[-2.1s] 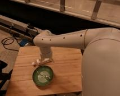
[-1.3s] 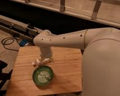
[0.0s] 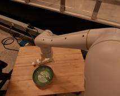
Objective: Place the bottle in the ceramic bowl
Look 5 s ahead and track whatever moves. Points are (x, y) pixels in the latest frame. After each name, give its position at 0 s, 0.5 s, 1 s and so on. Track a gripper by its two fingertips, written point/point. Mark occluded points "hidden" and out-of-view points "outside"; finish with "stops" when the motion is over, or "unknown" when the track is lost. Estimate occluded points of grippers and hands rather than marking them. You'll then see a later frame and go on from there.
robot's right gripper: (43, 63)/(54, 62) (43, 62)/(55, 61) (43, 62)/(55, 61) (42, 61)/(54, 60) (39, 57)/(48, 52) (38, 55)/(45, 48) (38, 56)/(44, 48) (42, 56)/(41, 48) (41, 56)/(40, 47) (42, 55)/(41, 46) (45, 56)/(43, 48)

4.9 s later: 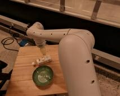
small plastic bottle with white cap: (43, 61) (43, 61) (43, 61) (43, 61) (43, 61) (43, 61) (42, 59) (45, 59) (43, 65) (41, 69) (41, 68)
robot's right gripper: (44, 56)/(43, 47) (45, 57)/(43, 49) (45, 58)/(43, 50) (47, 62)/(45, 55) (47, 64)/(45, 57) (46, 63)/(45, 59) (45, 59)/(45, 59) (49, 59)/(49, 58) (47, 65)/(47, 64) (46, 69)/(45, 67) (46, 73)/(45, 64)

